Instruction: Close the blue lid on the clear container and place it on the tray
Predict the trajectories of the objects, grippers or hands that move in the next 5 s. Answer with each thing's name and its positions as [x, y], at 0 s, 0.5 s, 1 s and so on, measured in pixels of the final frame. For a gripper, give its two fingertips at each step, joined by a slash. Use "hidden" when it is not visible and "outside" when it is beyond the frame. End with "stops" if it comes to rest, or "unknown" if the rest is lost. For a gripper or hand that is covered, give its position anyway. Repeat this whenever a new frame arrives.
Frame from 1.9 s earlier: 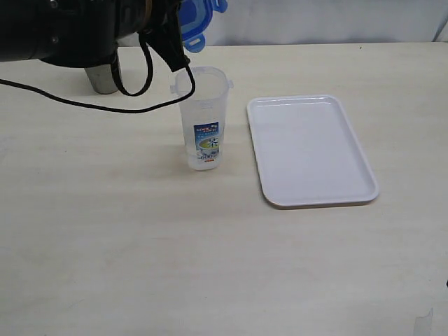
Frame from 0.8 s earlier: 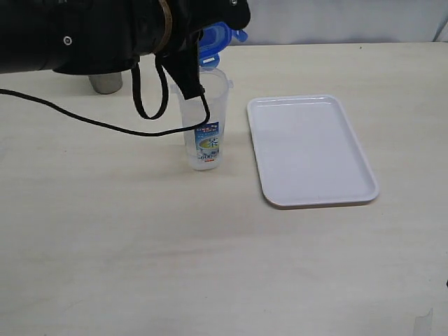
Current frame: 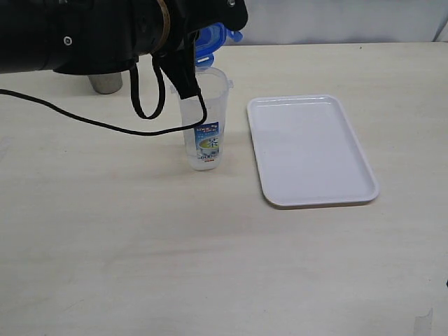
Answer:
blue lid: [206, 36] [202, 32] [196, 27] [189, 38] [199, 41] [200, 42] [204, 44] hidden hidden hidden hidden
left gripper: [192, 38]/[189, 27] [188, 34]/[185, 23] [182, 29]/[179, 19] [176, 40]/[174, 29] [188, 45]/[185, 34] [188, 46]/[186, 36] [192, 50]/[190, 39] [195, 58]/[193, 47] [196, 70]/[194, 60] [194, 81]/[193, 70] [193, 85]/[193, 74]

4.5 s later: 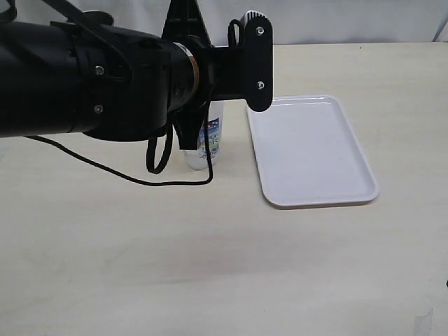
left gripper: [194, 81]/[193, 70] [193, 85]/[193, 74] [192, 89]/[192, 79] [192, 94]/[191, 83] [193, 95]/[192, 84] [193, 94]/[191, 84] [190, 92]/[188, 82] [192, 94]/[189, 83] [193, 95]/[190, 85] [192, 97]/[189, 84] [175, 101]/[174, 76]

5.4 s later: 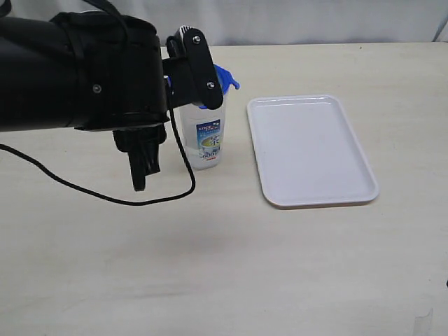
left gripper: [161, 105]/[161, 70] [138, 71]/[137, 46] [115, 36]/[113, 22] [134, 68]/[133, 59] [141, 76]/[141, 67] [148, 82]/[147, 73] [153, 87]/[153, 78] [158, 91]/[158, 82] [160, 87]/[159, 78] stops
right gripper: outside outside outside outside outside outside outside [329, 73]/[333, 60] [269, 107]/[270, 96] [265, 94]/[267, 84] [259, 83]/[261, 72]

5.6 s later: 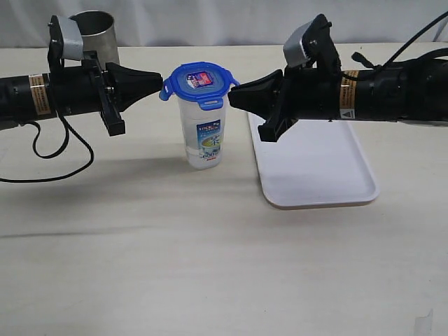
right gripper: [230, 102]/[230, 92] [230, 97]/[230, 87] [265, 57]/[259, 48] [204, 71]/[199, 63] [190, 77]/[185, 70] [188, 80]/[183, 73] [188, 80]/[183, 73] [189, 82]/[184, 75] [191, 76]/[186, 69] [192, 76]/[185, 70] [190, 79]/[183, 73]

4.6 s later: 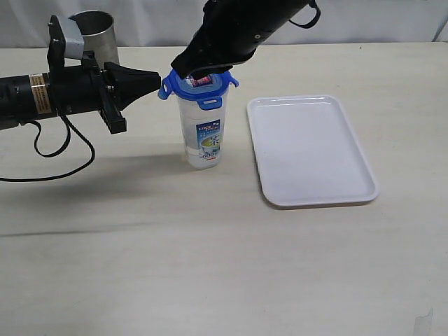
right gripper: [192, 77]/[185, 71] [189, 80]/[183, 74] [187, 83]/[181, 76] [186, 84]/[180, 77] [187, 84]/[181, 77] [189, 84]/[183, 77] [191, 85]/[185, 78] [196, 83]/[188, 77] [205, 74]/[194, 71] [199, 70]/[188, 63] [193, 71]/[183, 62]

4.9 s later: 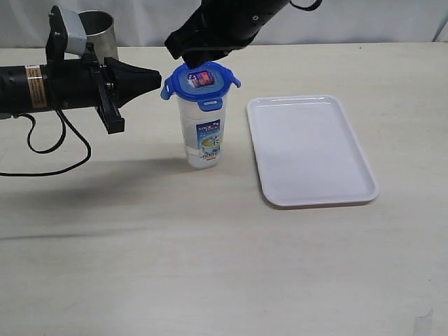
left gripper: [162, 84]/[160, 75] [162, 84]/[160, 75] [162, 107]/[154, 86] [163, 131]/[148, 97] [196, 151]/[178, 112] [221, 144]/[196, 106] [225, 140]/[201, 105] [228, 137]/[204, 105] [230, 134]/[207, 105] stops
right gripper: [192, 66]/[182, 57] [196, 84]/[187, 76] [195, 84]/[187, 76] [194, 83]/[186, 75] [194, 83]/[186, 75] [194, 83]/[186, 75] [197, 70]/[190, 63] [201, 57]/[195, 49] [210, 49]/[204, 42] [237, 75]/[231, 68] [223, 87]/[217, 80]

